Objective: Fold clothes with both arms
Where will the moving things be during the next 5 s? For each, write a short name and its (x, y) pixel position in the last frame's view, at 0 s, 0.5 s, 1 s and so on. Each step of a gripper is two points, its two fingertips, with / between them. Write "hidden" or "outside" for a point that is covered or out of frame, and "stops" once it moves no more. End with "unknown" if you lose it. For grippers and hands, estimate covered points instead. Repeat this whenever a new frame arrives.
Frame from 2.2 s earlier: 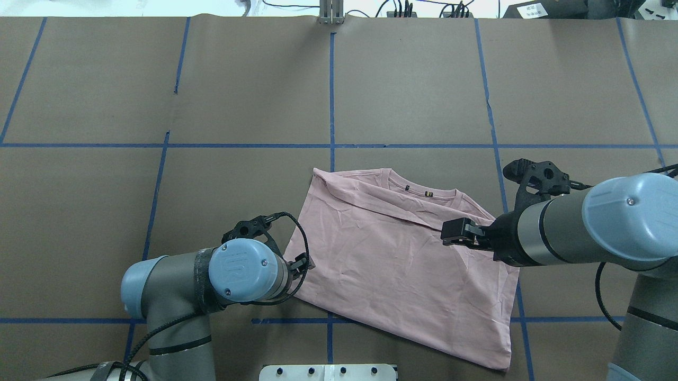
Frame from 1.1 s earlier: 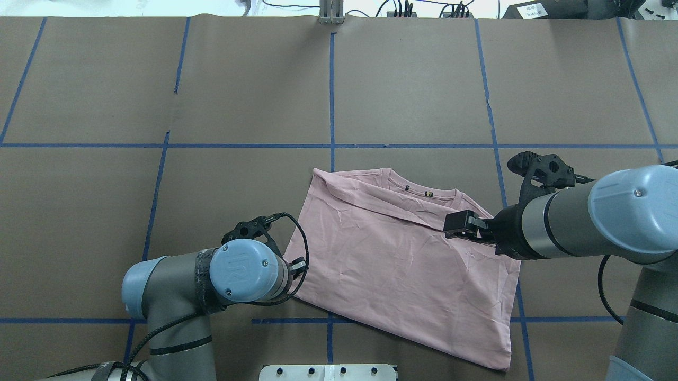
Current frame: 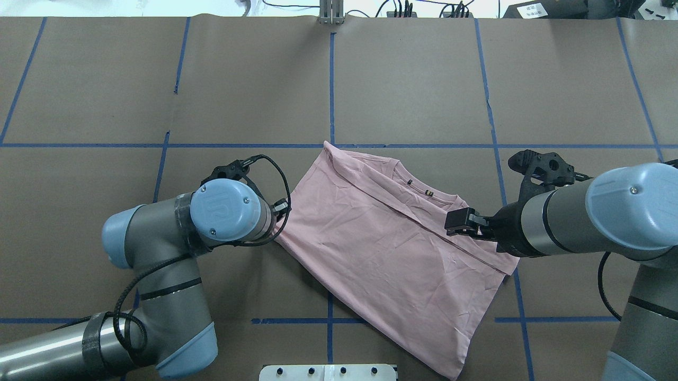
pink shirt: (394, 252) (370, 227) (338, 192) (324, 176) stops
robot's left gripper: (268, 224)/(269, 224) (267, 157)/(268, 157) (261, 94)/(261, 94) (275, 72)/(276, 71) (257, 67)/(282, 58) (241, 108)/(275, 90) (234, 212)/(268, 187) (242, 288)/(274, 260) (244, 293)/(275, 265) (246, 286)/(276, 259) (248, 283)/(275, 259)
robot's right gripper: (450, 231)/(496, 246) (452, 225)/(497, 241) (447, 222)/(493, 238) (447, 219)/(492, 236) (439, 209)/(483, 225) (433, 200)/(478, 215) stops

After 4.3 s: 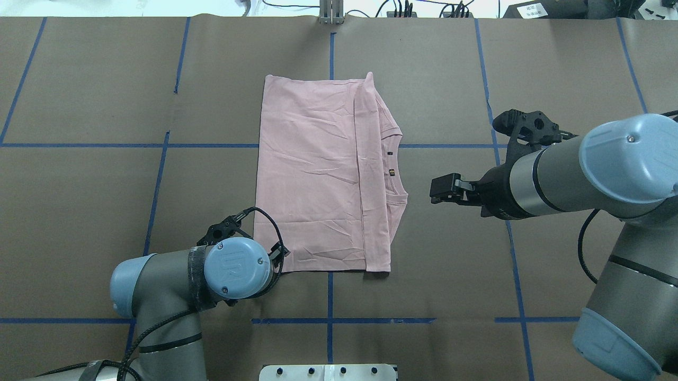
robot's left gripper: (245, 288)/(276, 261) (247, 284)/(276, 258) (253, 279)/(272, 261) (263, 269)/(265, 267) (267, 267)/(268, 266) (267, 262)/(268, 261) stops
robot's right gripper: (434, 199)/(480, 211) (435, 198)/(480, 210) (434, 199)/(480, 211) (434, 199)/(480, 211) (431, 200)/(476, 213) (388, 214)/(429, 233) (366, 228)/(403, 249) (358, 236)/(393, 256) (358, 241)/(392, 260) (359, 244)/(391, 261) (370, 251)/(377, 255)

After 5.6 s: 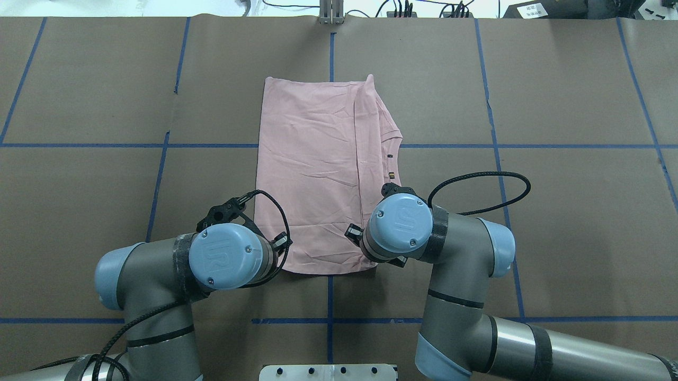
pink shirt: (324, 178) (327, 185) (329, 205) (326, 219) (328, 202) (329, 199) (330, 178) (326, 160) stops
robot's left gripper: (269, 259)/(270, 258) (273, 266)/(274, 266) (277, 312)/(278, 311) (272, 302)/(273, 301) (277, 235)/(278, 234) (280, 217)/(281, 217) (271, 165)/(271, 164) (255, 123)/(275, 105) (238, 114)/(267, 90) (122, 56)/(162, 47) outside/(3, 24)
robot's right gripper: (370, 250)/(372, 252) (377, 251)/(380, 252) (388, 266)/(391, 268) (377, 274)/(381, 275) (380, 236)/(383, 238) (372, 211)/(375, 212) (359, 140)/(362, 141) (339, 82)/(354, 94) (357, 45)/(387, 69) (483, 25)/(524, 35) outside

